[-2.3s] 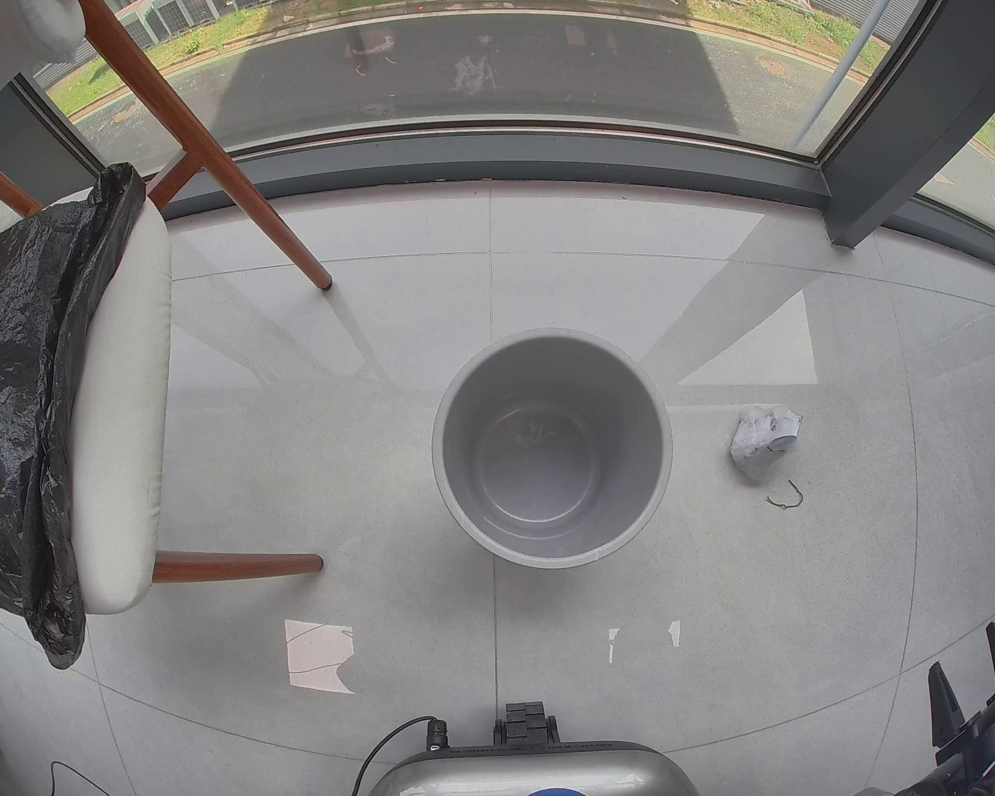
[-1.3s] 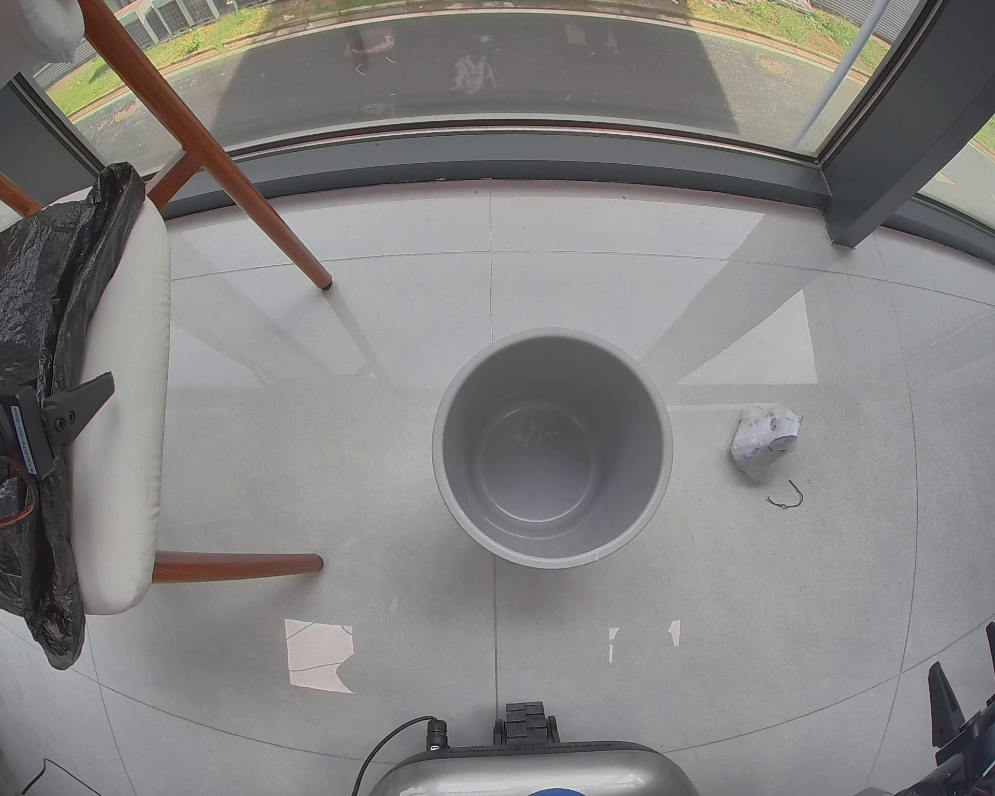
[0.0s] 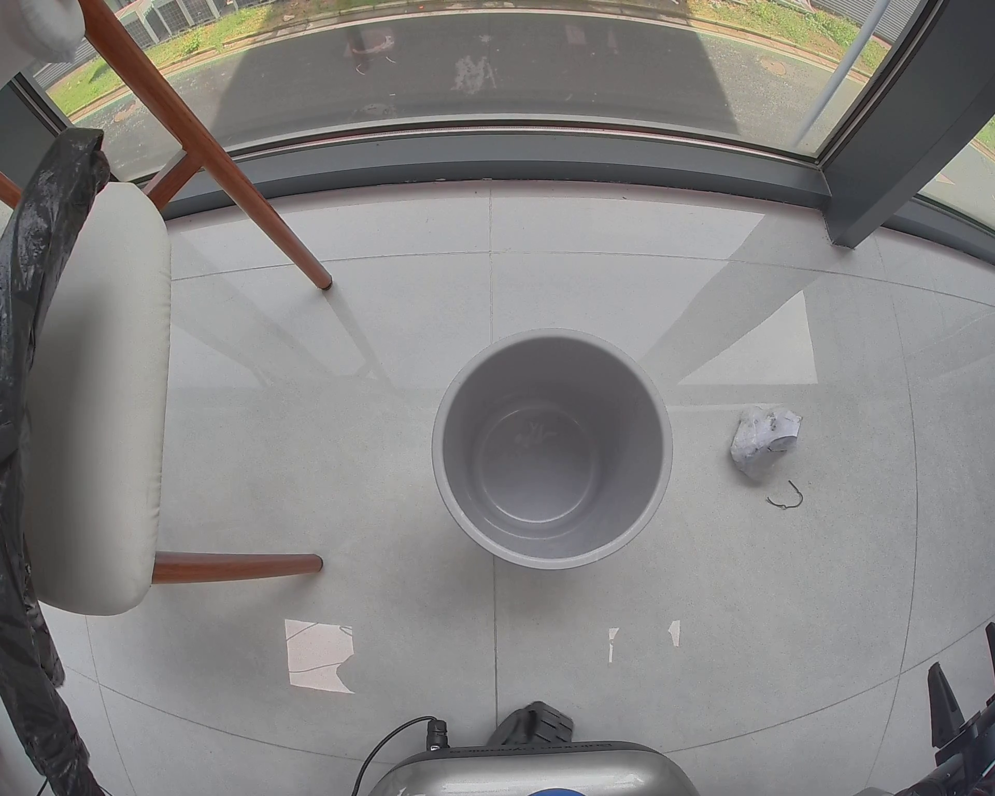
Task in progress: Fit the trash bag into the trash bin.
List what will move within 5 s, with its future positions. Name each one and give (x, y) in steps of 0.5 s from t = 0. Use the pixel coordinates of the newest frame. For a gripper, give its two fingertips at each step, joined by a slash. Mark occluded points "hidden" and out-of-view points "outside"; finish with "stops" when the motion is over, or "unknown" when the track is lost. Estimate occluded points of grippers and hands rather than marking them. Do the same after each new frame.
black trash bag: (19, 420) (112, 445) (205, 470) (282, 492) (295, 503) (310, 500) (327, 477) (344, 453) (359, 434) (368, 440) (368, 442)
robot's left gripper: (18, 438)/(18, 438) (1, 641)/outside outside (92, 669)/(80, 671) (140, 641)/(129, 641) (228, 568)/(221, 562) (350, 450)/(348, 442) (386, 364)/(385, 356) (455, 304)/(455, 295) (473, 323)/(473, 316) (442, 293)/(442, 288)

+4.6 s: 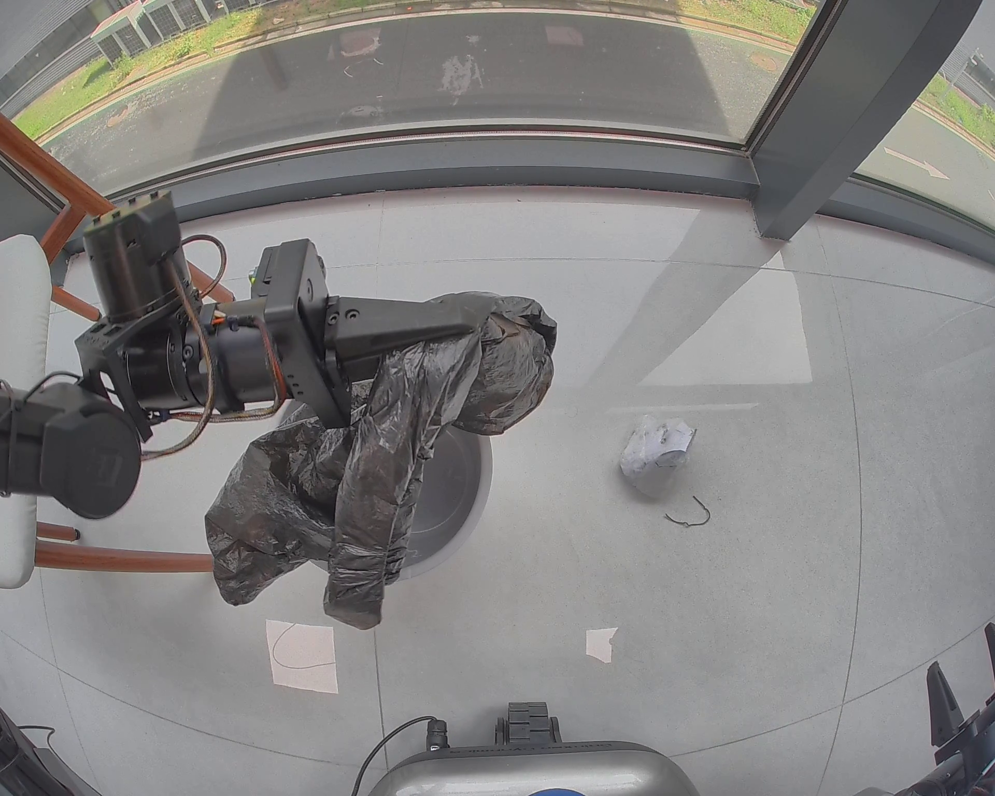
robot's left gripper: (472, 327)/(472, 320) (432, 298)/(433, 294) (437, 313)/(441, 310) (438, 298)/(441, 295) (438, 307)/(441, 304) (435, 326)/(438, 324) (440, 324)/(444, 322) (446, 323)/(450, 320) (451, 308)/(455, 306) stops
robot's right gripper: (936, 663)/(988, 629) (937, 664)/(989, 629) (938, 663)/(990, 628) (958, 646)/outside (987, 554)/outside (764, 687)/(781, 581) outside/(629, 683) outside/(502, 778) outside/(387, 768) (272, 781)/(277, 777) (202, 698)/(207, 695)

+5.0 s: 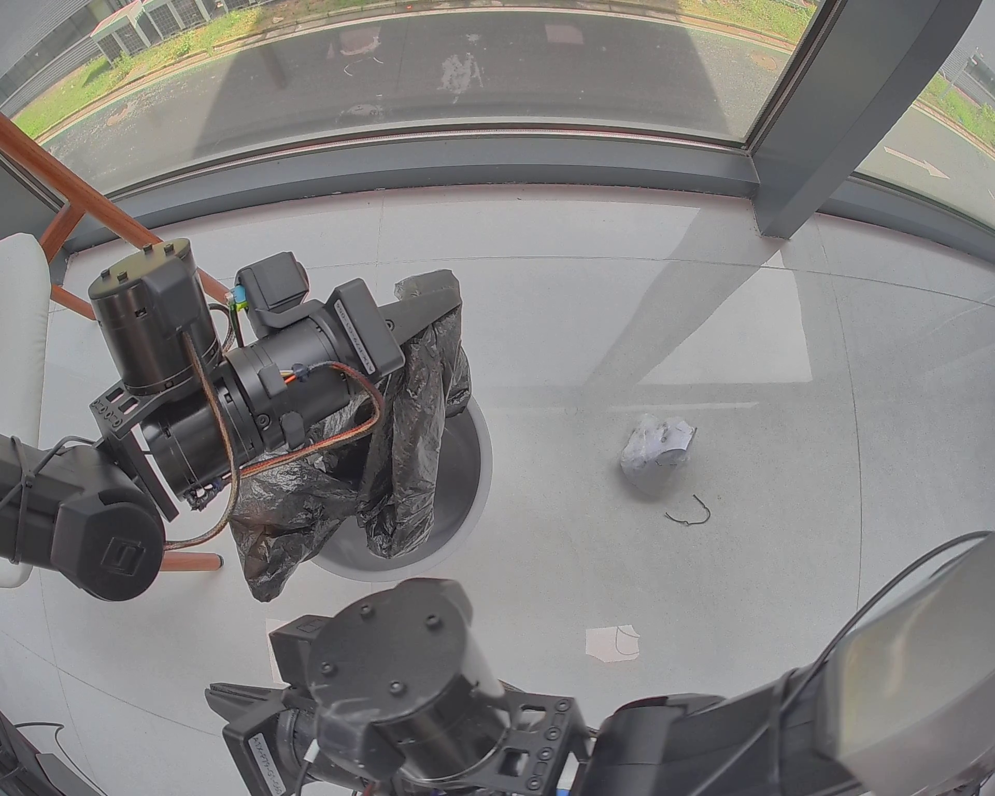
black trash bag: (364, 440) (364, 437) (362, 436) (363, 435) (367, 433) (382, 421) (393, 412) (391, 427) (389, 436) (373, 444) (354, 453)
robot's left gripper: (452, 304)/(456, 301) (451, 298)/(454, 295) (448, 296)/(451, 293) (452, 295)/(456, 292) (455, 297)/(459, 294) (455, 292)/(459, 289) (455, 291)/(459, 288) (450, 307)/(453, 304) (447, 344)/(451, 342) (458, 338)/(461, 335) (399, 469)/(401, 468)
robot's right gripper: (202, 698)/(207, 695) (215, 646)/(219, 644) (271, 572)/(276, 571) (229, 541)/(234, 540) (191, 529)/(196, 527) (286, 476)/(290, 475) (336, 460)/(341, 459) (349, 519)/(353, 517) (331, 584)/(336, 581) (471, 651)/(476, 646) (488, 566)/(493, 564)

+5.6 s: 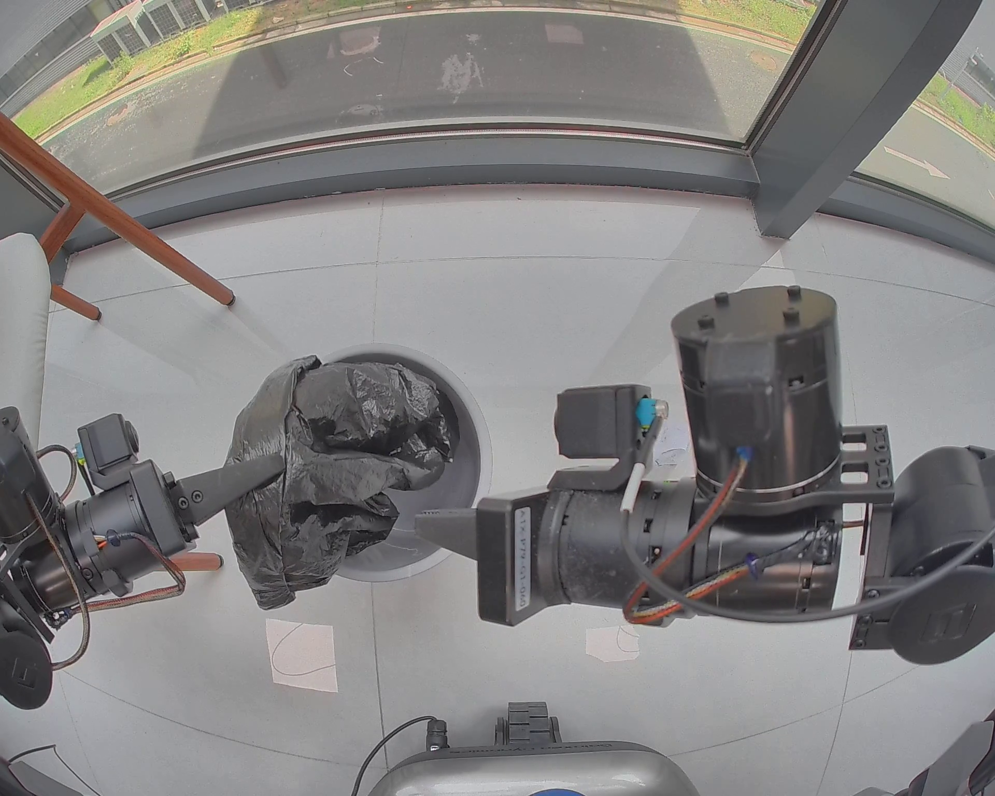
black trash bag: (331, 463) (340, 458) (346, 466) (308, 491) (291, 497) (290, 497) (291, 497) (301, 490) (312, 483) (316, 490) (319, 493)
robot's left gripper: (279, 464)/(280, 462) (300, 465)/(303, 466) (301, 507)/(303, 514) (259, 600)/(258, 606) (248, 613)/(247, 619) (256, 608)/(255, 615) (259, 599)/(259, 605) (269, 573)/(269, 580) (284, 563)/(283, 570) (300, 593)/(299, 600) (302, 587)/(301, 594)
robot's right gripper: (418, 523)/(424, 522) (405, 507)/(411, 506) (436, 458)/(442, 457) (397, 507)/(506, 482) (366, 486)/(475, 463) (312, 515)/(418, 483) (328, 586)/(431, 543) (385, 611)/(489, 562) (433, 539)/(529, 501) (379, 449)/(478, 418) (367, 512)/(463, 472)

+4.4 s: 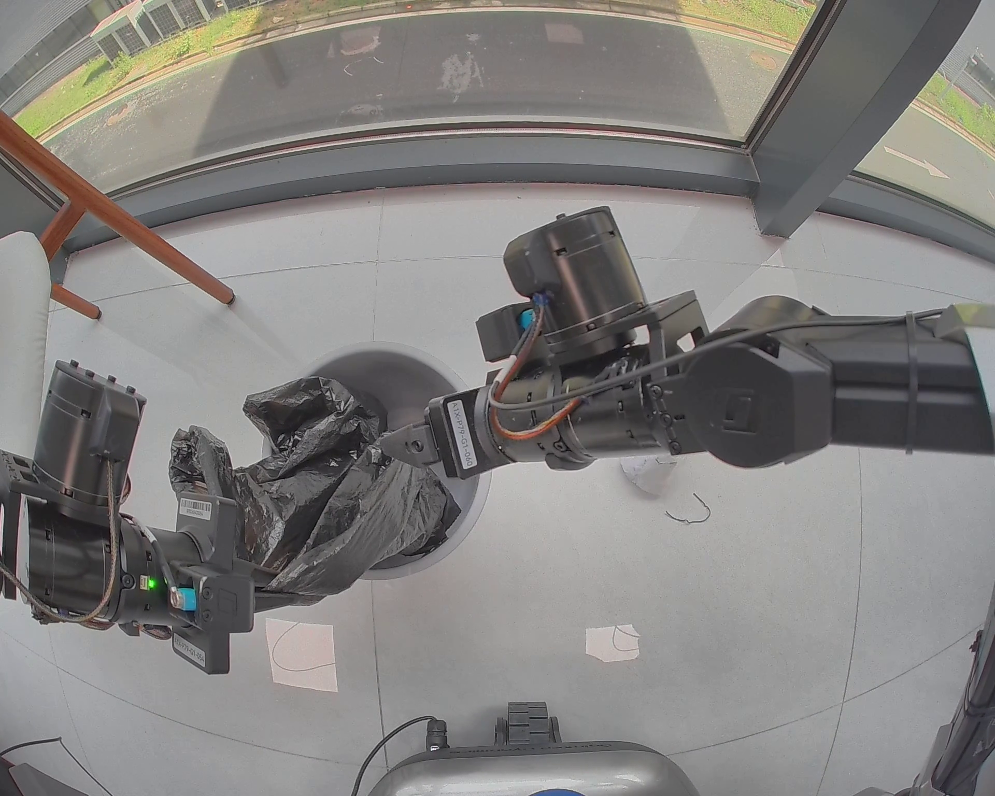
black trash bag: (317, 490) (314, 491) (339, 497) (337, 489) (340, 480) (363, 470) (423, 451) (428, 448) (417, 482) (417, 488) (410, 491)
robot's left gripper: (298, 588)/(297, 595) (302, 590)/(302, 597) (299, 564)/(299, 572) (297, 554)/(298, 562) (298, 551)/(298, 558) (326, 542)/(327, 549) (396, 490)/(400, 496) (392, 479)/(395, 484) (340, 496)/(414, 574) (325, 475)/(406, 541) (349, 498)/(369, 516)
robot's right gripper: (387, 441)/(487, 412) (364, 497)/(460, 459) (438, 570)/(525, 519) (445, 524)/(533, 479) (481, 494)/(492, 489) (472, 443)/(476, 441) (503, 408)/(507, 407) (510, 407)/(514, 406) (514, 439)/(518, 438) stops

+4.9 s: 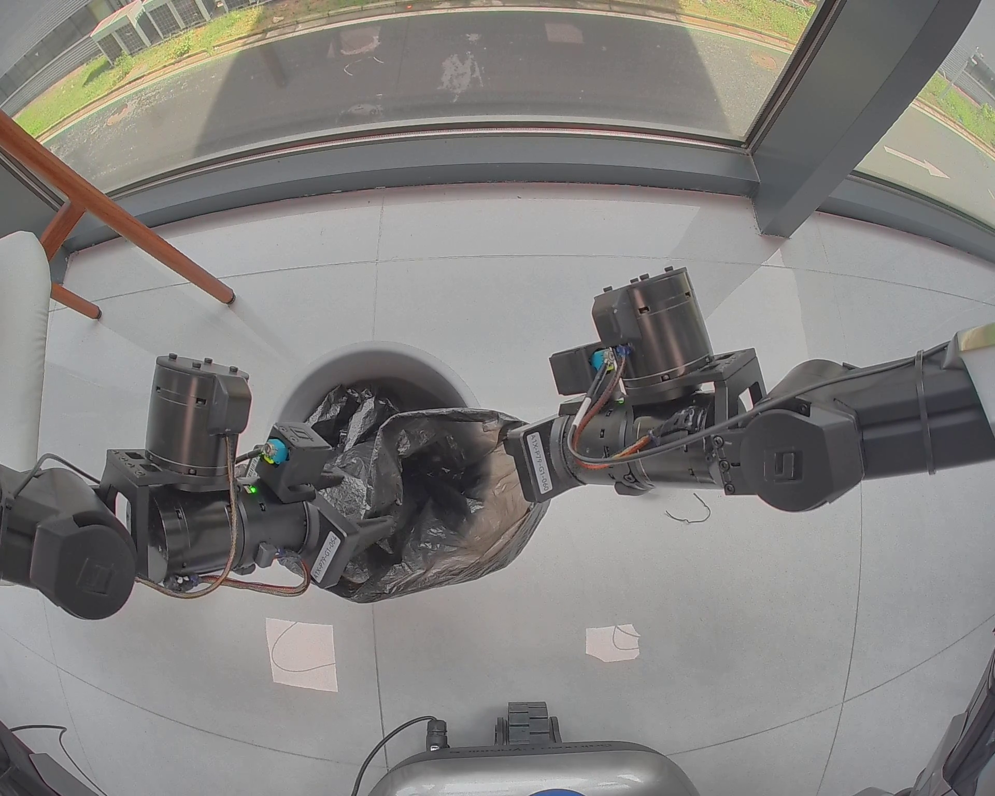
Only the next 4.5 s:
black trash bag: (414, 491) (395, 490) (381, 443) (382, 448) (382, 452) (382, 456) (382, 456) (382, 456) (382, 456) (388, 463)
robot's left gripper: (341, 482)/(392, 528) (323, 463)/(327, 465) (338, 337)/(342, 340) (325, 307)/(329, 310) (304, 291)/(354, 329) (302, 308)/(368, 359) (330, 428)/(382, 505) (327, 476)/(358, 582) (378, 511)/(400, 613) (396, 559)/(402, 589)
robot's right gripper: (508, 443)/(512, 441) (510, 443)/(514, 442) (488, 379)/(492, 378) (506, 355)/(510, 354) (471, 351)/(546, 332) (484, 413)/(569, 383) (503, 480)/(588, 440) (514, 497)/(598, 455) (512, 493)/(597, 451) (511, 487)/(596, 446)

